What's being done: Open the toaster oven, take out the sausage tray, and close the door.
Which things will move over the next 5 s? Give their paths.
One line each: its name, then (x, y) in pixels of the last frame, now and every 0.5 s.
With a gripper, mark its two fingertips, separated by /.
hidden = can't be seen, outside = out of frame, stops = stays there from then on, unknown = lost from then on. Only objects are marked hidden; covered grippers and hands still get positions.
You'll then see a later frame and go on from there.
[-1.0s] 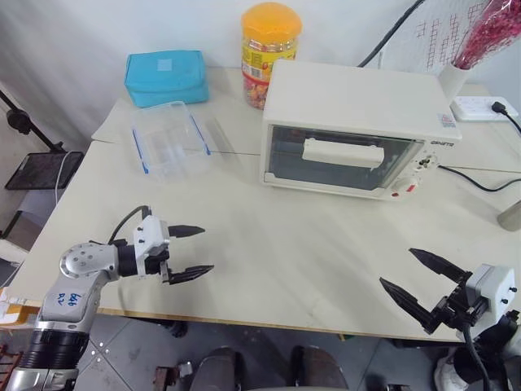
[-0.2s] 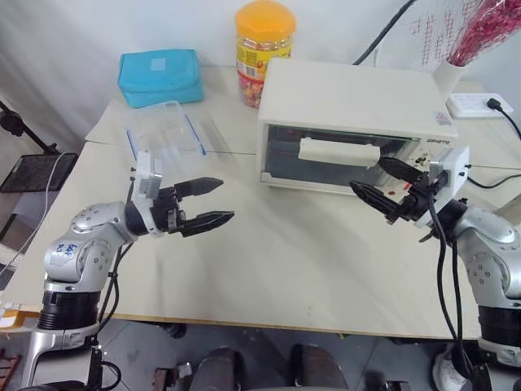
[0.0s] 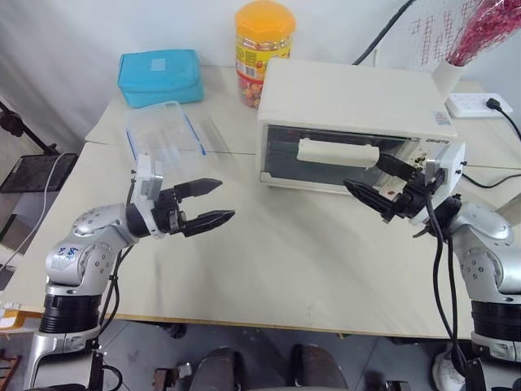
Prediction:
glass oven door with white handle: (333, 160) (335, 180) (339, 187) (324, 216) (324, 216) (318, 216) (313, 210) (312, 209) stops
metal baking tray: hidden (332, 127) (335, 127) (332, 127) (332, 127) (326, 127) (322, 120) stops
red sausage: hidden (297, 125) (300, 125) (297, 125) (297, 125) (292, 125) (289, 117) stops
left gripper: (223, 182)/(236, 212) (230, 143)/(239, 155) (282, 155)/(283, 159) (287, 200)/(287, 203) (281, 212)/(282, 214) (218, 195)/(239, 219) (230, 193)/(251, 220) (238, 192)/(258, 221) (253, 182)/(270, 213) (273, 145)/(287, 178) (267, 134)/(283, 160)
right gripper: (372, 157)/(344, 180) (366, 199)/(340, 234) (368, 204)/(342, 240) (456, 246)/(418, 273) (369, 183)/(339, 220) (324, 147)/(301, 182) (319, 130)/(303, 163) (322, 128)/(309, 154) (324, 129)/(317, 141) (322, 129)/(320, 134) (321, 135)/(320, 139)

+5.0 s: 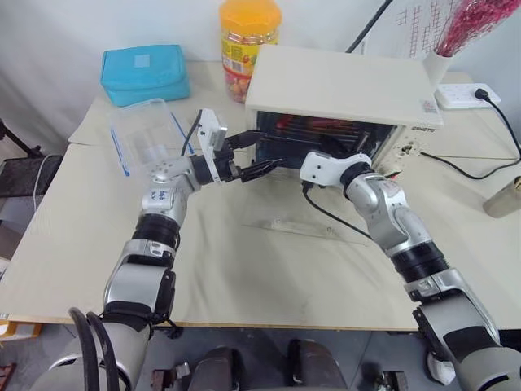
glass oven door with white handle: (309, 207) (307, 204) (308, 204) (310, 205) (312, 205) (312, 206) (312, 207) (312, 198) (321, 175) (346, 150) (344, 150)
metal baking tray: (320, 120) (311, 150) (302, 173) (292, 185) (282, 192) (266, 196) (223, 204) (176, 200) (161, 195) (204, 195) (279, 226)
red sausage: (288, 116) (285, 144) (287, 172) (281, 188) (274, 200) (264, 204) (226, 207) (185, 201) (173, 195) (213, 199) (278, 236)
red sausage: hidden (333, 155) (329, 181) (321, 193) (313, 200) (302, 201) (260, 195) (214, 180) (199, 171) (243, 180) (313, 242)
red sausage: (331, 124) (326, 162) (322, 191) (315, 201) (307, 208) (297, 210) (258, 204) (214, 190) (199, 181) (243, 190) (314, 252)
left gripper: (267, 134)/(283, 160) (256, 129)/(272, 148) (246, 140)/(256, 152) (249, 167)/(252, 173) (252, 187)/(251, 191) (239, 194)/(238, 198) (200, 210)/(199, 213) (159, 211)/(160, 214) (146, 208)/(147, 211) (186, 204)/(186, 209) (249, 218)/(248, 222)
right gripper: (321, 135)/(320, 139) (311, 171)/(311, 175) (303, 193)/(303, 198) (296, 206)/(297, 211) (288, 213)/(290, 218) (307, 210)/(297, 227) (351, 223)/(344, 244) (381, 221)/(381, 223) (370, 184)/(370, 187) (398, 208)/(389, 222) (451, 241)/(421, 277)

